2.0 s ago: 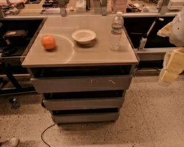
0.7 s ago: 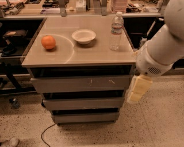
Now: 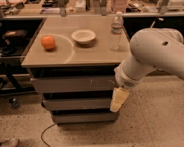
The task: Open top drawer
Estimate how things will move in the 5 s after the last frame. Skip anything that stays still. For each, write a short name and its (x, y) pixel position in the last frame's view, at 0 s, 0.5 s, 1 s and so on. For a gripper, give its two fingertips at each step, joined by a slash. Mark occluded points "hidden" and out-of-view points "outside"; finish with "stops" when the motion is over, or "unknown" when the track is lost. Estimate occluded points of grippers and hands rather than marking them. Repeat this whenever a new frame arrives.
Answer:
gray top drawer: (82, 71) (82, 71) (82, 71) (82, 71) (82, 71) (82, 71) (82, 71) (82, 71) (82, 71) (81, 73) (81, 75)
robot gripper with yellow fingers: (114, 70)/(113, 111) (105, 75)/(105, 112) (105, 75)/(105, 113) (101, 73)/(99, 108) (100, 71)/(95, 103) (99, 72)/(94, 102) (99, 73)/(93, 102) (98, 74)/(93, 103) (97, 76)/(93, 105) (98, 78)/(95, 108) (99, 81)/(96, 110)

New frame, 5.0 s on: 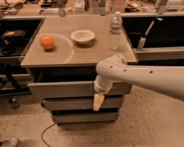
gray top drawer: (81, 75) (81, 79) (82, 83) (82, 83) (82, 84) (82, 86) (82, 88) (82, 89) (81, 93) stops
robot gripper with yellow fingers: (99, 81)/(96, 110) (102, 84)/(99, 114) (105, 88)/(102, 118) (105, 91)/(103, 123) (105, 92)/(103, 125) (106, 94)/(104, 127) (108, 97)/(105, 129) (109, 98)/(107, 132) (114, 103)/(112, 138) (113, 105)/(112, 141) (113, 107)/(112, 144)

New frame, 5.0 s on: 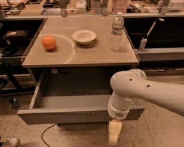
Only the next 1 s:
gray top drawer: (81, 94) (81, 97) (81, 100)
robot gripper with yellow fingers: (113, 107)/(112, 144) (115, 110)/(114, 146) (117, 113)/(116, 146)

